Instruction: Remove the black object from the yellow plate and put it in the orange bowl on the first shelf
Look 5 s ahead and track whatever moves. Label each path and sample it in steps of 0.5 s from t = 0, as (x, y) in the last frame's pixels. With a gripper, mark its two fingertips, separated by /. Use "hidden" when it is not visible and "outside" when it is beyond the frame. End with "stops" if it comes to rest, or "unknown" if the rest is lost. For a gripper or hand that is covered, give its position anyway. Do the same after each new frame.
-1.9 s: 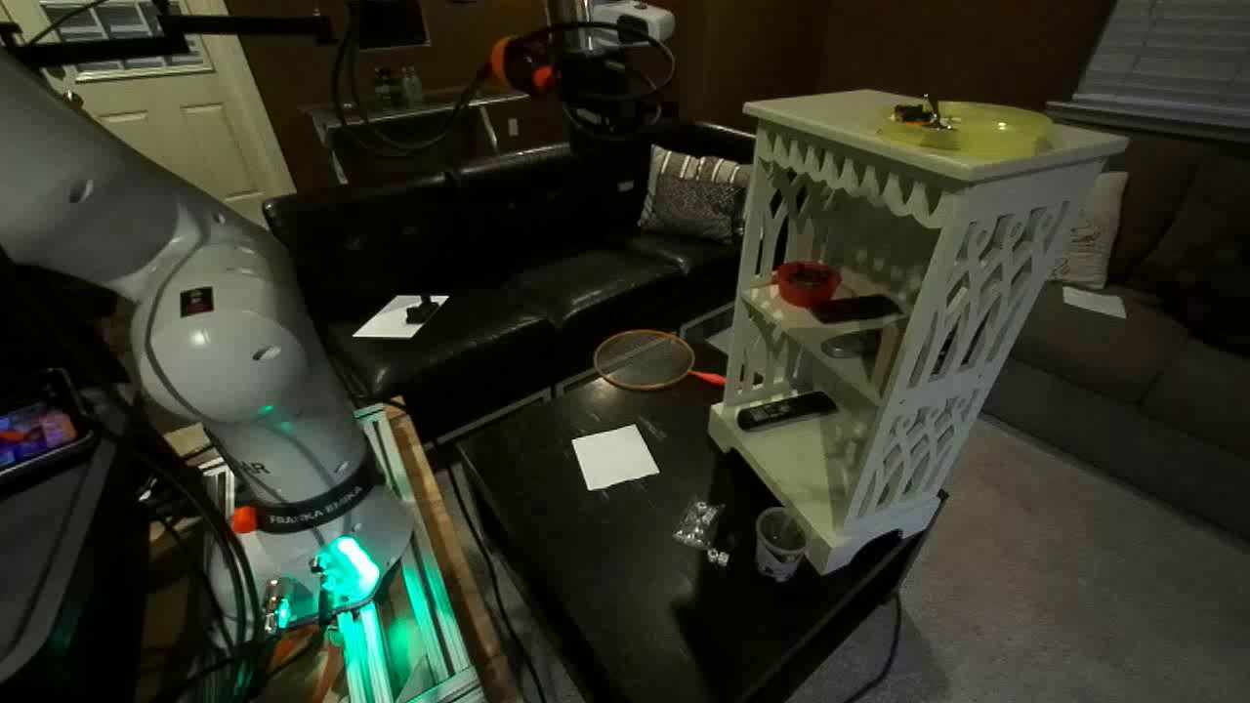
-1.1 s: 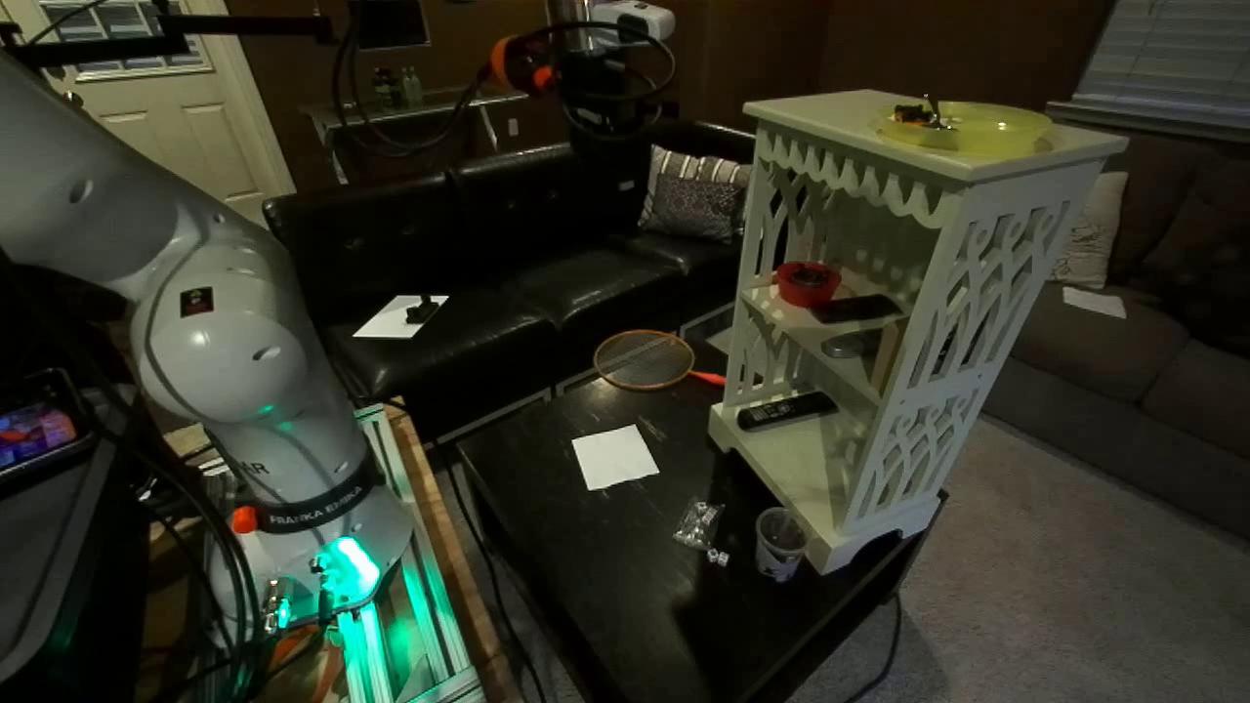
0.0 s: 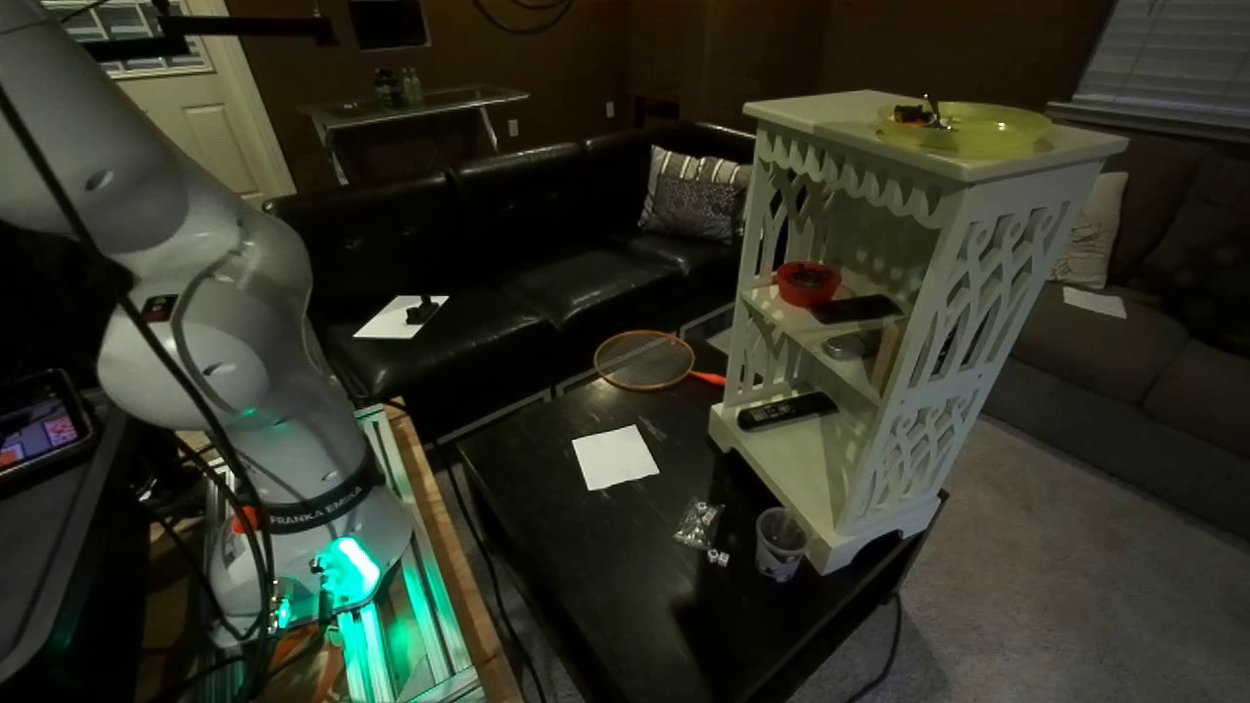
gripper: outside outside outside outside outside outside outside/(924, 6) (940, 73)/(910, 72) (940, 83)/(910, 79) (943, 113)/(917, 103) (936, 121)/(916, 110)

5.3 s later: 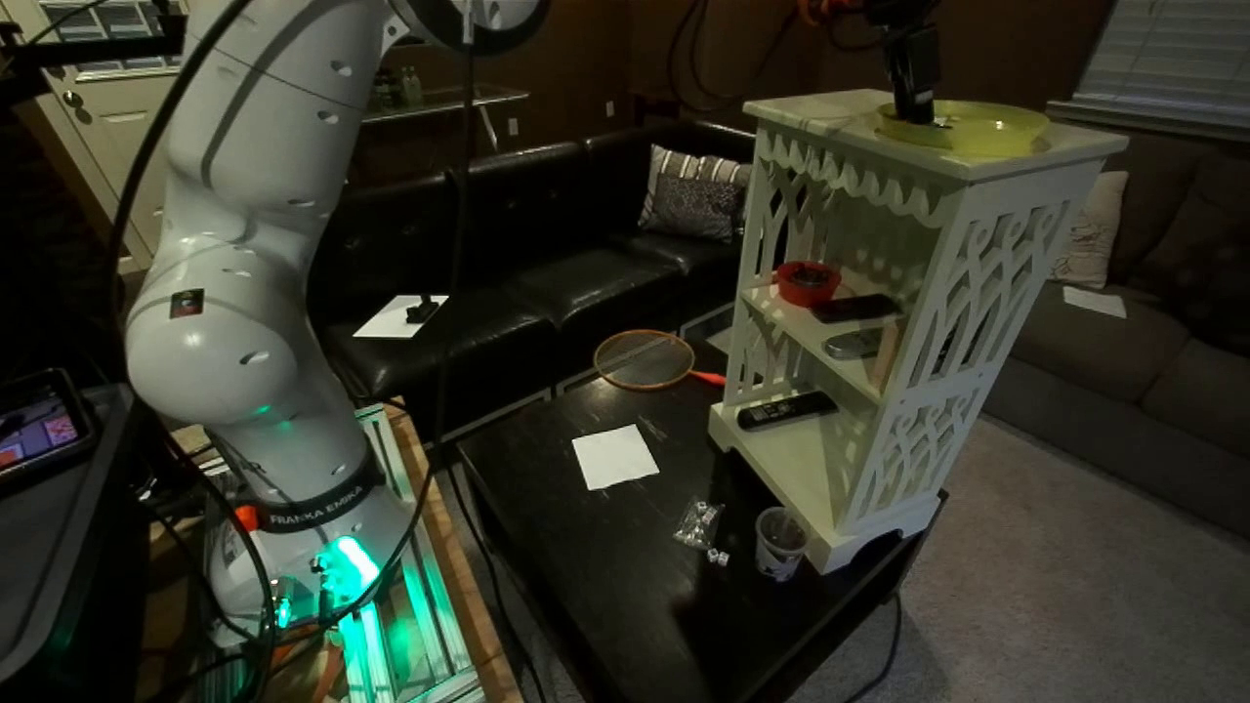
small black object: (910, 113) (898, 109) (895, 107) (894, 95) (893, 62) (893, 30) (865, 46) (835, 65) (806, 95) (790, 192) (754, 277)
gripper: (929, 118)/(912, 106) (907, 112)/(898, 101) (905, 120)/(898, 108) (907, 124)/(901, 114) (908, 105)/(901, 95) (913, 37)/(889, 31) (883, 49)/(839, 48) (840, 84)/(791, 82) (843, 99)/(793, 96) (848, 201)/(796, 182) (772, 300)/(727, 275)

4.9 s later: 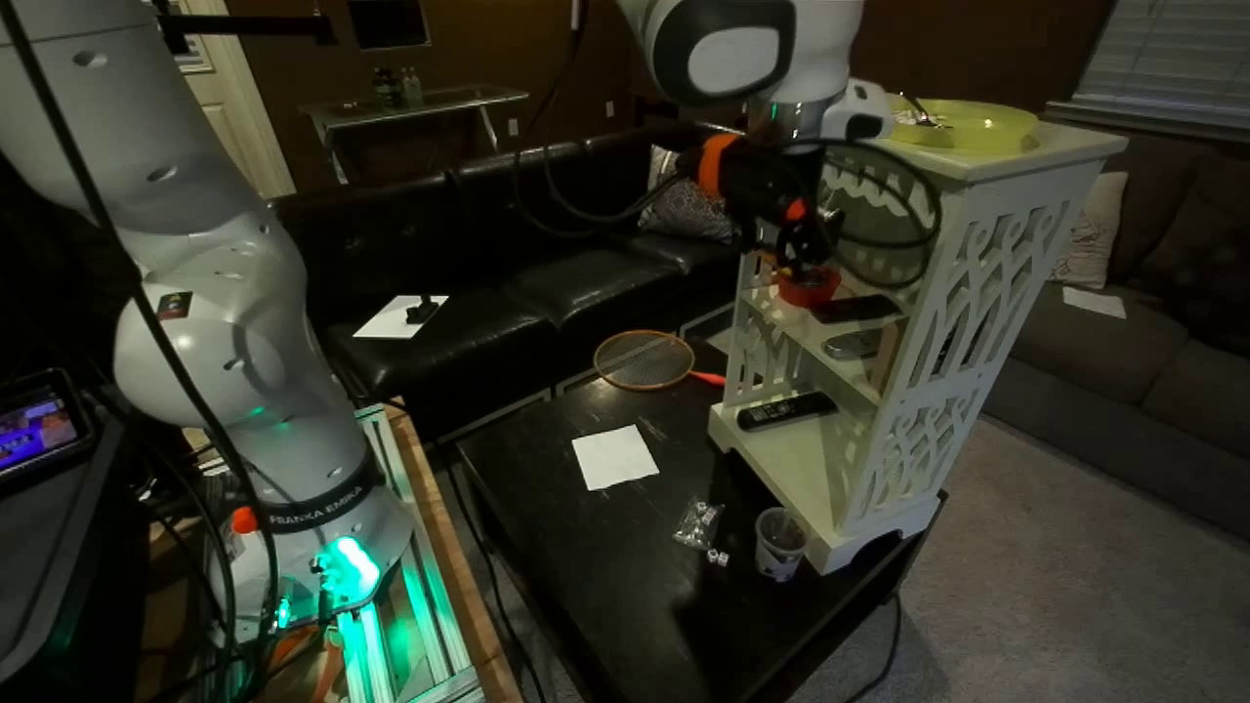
small black object: (777, 264) (717, 296) (719, 291) (726, 277) (724, 253) (722, 230) (720, 231) (717, 260) (718, 267) (718, 275) (735, 271)
gripper: (802, 279)/(754, 253) (724, 314)/(679, 290) (722, 308)/(684, 281) (706, 270)/(675, 247) (709, 264)/(678, 239) (714, 229)/(682, 207) (721, 233)/(693, 210) (717, 262)/(691, 238) (718, 282)/(687, 263) (713, 291)/(682, 273) (726, 265)/(692, 252)

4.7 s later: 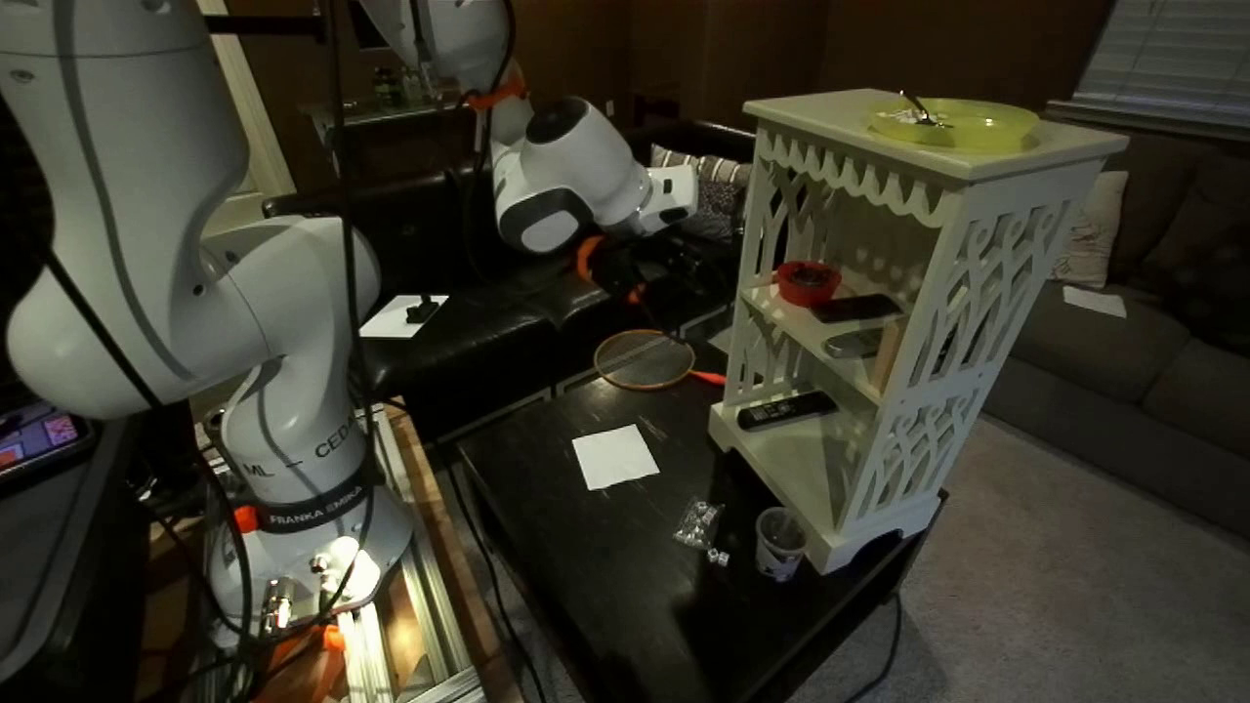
small black object: (719, 277) (743, 268) (768, 258) (794, 260) (788, 260) (788, 271) (802, 270) (814, 269) (821, 267) (819, 271) (812, 275)
gripper: (714, 291)/(682, 273) (734, 247)/(698, 237) (753, 244)/(717, 235) (779, 260)/(743, 247) (769, 247)/(734, 233) (771, 258)/(737, 241) (789, 251)/(756, 232) (805, 247)/(773, 226) (821, 243)/(789, 223) (831, 247)/(792, 225) (819, 248)/(783, 224)

